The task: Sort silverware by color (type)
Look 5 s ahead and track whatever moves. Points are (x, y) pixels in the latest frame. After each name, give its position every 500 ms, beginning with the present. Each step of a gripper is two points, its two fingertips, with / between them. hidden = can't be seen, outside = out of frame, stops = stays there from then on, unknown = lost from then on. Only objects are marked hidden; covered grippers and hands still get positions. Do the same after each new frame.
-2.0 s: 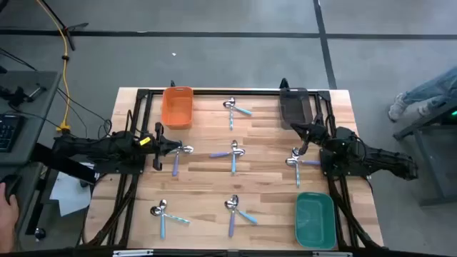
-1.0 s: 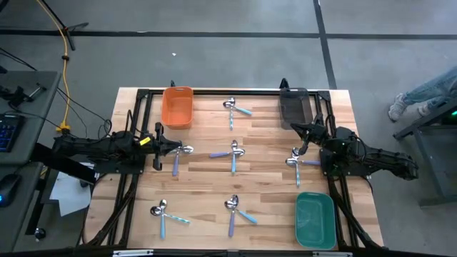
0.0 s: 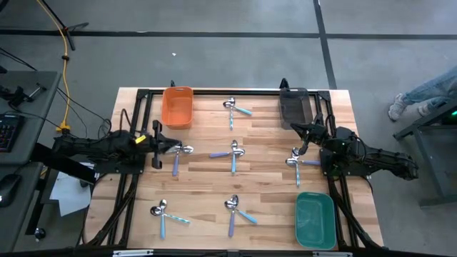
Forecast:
robot's left gripper: (179, 142)/(179, 142) (178, 139)/(178, 139) (186, 150)/(186, 150) (184, 148)/(184, 148) (182, 144)/(182, 146) (174, 142)/(175, 147) (169, 145)/(169, 149) stops

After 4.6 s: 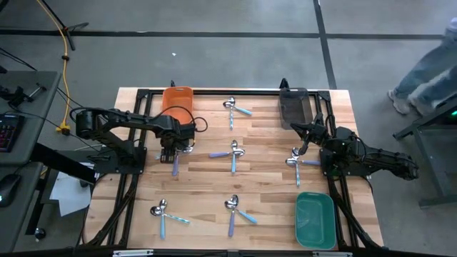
spoon with blue and white patterned handle: (176, 153) (176, 152) (176, 152) (176, 151) (174, 150) (169, 150) (178, 141) (203, 135) (207, 139) (211, 138) (214, 138)
robot's left gripper: (170, 145)/(169, 152) (170, 145)/(170, 152) (171, 146)/(171, 152) (168, 148)/(168, 154) (167, 149)/(167, 151) (161, 150)/(161, 151) (171, 144)/(171, 144) (204, 140)/(204, 141) (210, 144)/(210, 144) (213, 142)/(213, 143) (220, 142)/(220, 142)
robot's right gripper: (290, 125)/(290, 124) (290, 125)/(290, 125) (290, 124)/(290, 124) (290, 125)/(290, 125) (290, 125)/(290, 125) (290, 125)/(290, 124) (290, 125)/(290, 124) (290, 125)/(290, 124) (290, 124)/(290, 124) (289, 130)/(289, 130) (281, 139)/(281, 137)

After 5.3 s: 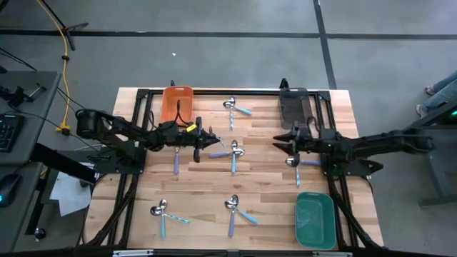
spoon with blue and white patterned handle: (216, 137) (216, 137) (216, 137) (216, 137) (218, 133) (234, 120) (278, 98) (287, 100) (290, 101) (291, 101) (291, 106)
robot's right gripper: (272, 144)/(272, 138) (242, 149)/(243, 140) (220, 149)/(221, 140) (216, 146)/(216, 141) (216, 143)/(216, 143) (238, 128)/(238, 128) (289, 108)/(289, 108) (297, 110)/(298, 110) (299, 113)/(299, 112) stops

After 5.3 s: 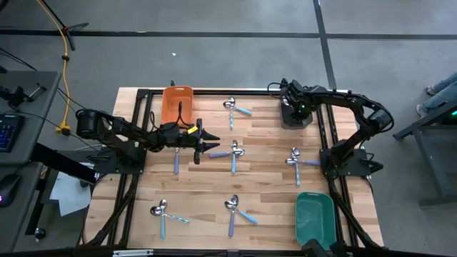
robot's left gripper: (220, 140)/(220, 144) (220, 140)/(220, 144) (220, 140)/(220, 144) (220, 141)/(220, 145) (220, 142)/(220, 145) (222, 150)/(222, 152) (220, 153)/(221, 158) (224, 154)/(225, 159) (223, 158)/(223, 160) (223, 159)/(223, 161) (222, 155)/(222, 157)
robot's right gripper: (298, 119)/(298, 119) (297, 117)/(299, 117) (296, 112)/(299, 111) (284, 106)/(284, 106) (254, 122)/(254, 122) (250, 142)/(250, 142) (250, 149)/(250, 149) (250, 149)/(250, 149) (250, 149)/(250, 149) (251, 153)/(251, 152) (243, 158)/(245, 152)

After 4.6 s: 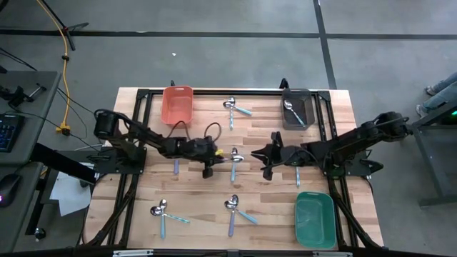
spoon with purple handle: (226, 158) (225, 155) (225, 153) (226, 152) (238, 154) (256, 158) hidden (318, 221) stops
robot's right gripper: (251, 155)/(251, 153) (239, 158)/(241, 152) (226, 156)/(227, 148) (218, 152)/(218, 151) (228, 150)/(228, 149) (271, 174)/(271, 173) (311, 214)/(311, 213) (311, 220)/(311, 219) (311, 217)/(312, 217) (312, 214)/(313, 213) (313, 212)/(314, 212)

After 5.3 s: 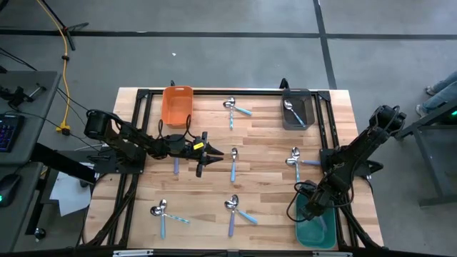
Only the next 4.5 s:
spoon with purple handle: (318, 218) (306, 223) stops
robot's left gripper: (224, 155)/(223, 159) (224, 155)/(223, 159) (224, 156)/(223, 160) (223, 162)/(222, 166) (225, 164)/(225, 168) (227, 159)/(227, 163) (225, 141)/(226, 144) (229, 139)/(229, 143) (225, 140)/(225, 140) (221, 144)/(221, 144)
robot's right gripper: (313, 213)/(314, 212) (315, 218)/(318, 215) (300, 198)/(301, 198) (263, 177)/(263, 177) (254, 150)/(254, 150) (254, 142)/(254, 142) (256, 134)/(256, 134) (256, 131)/(257, 129) (255, 115)/(257, 112) (246, 112)/(249, 107)

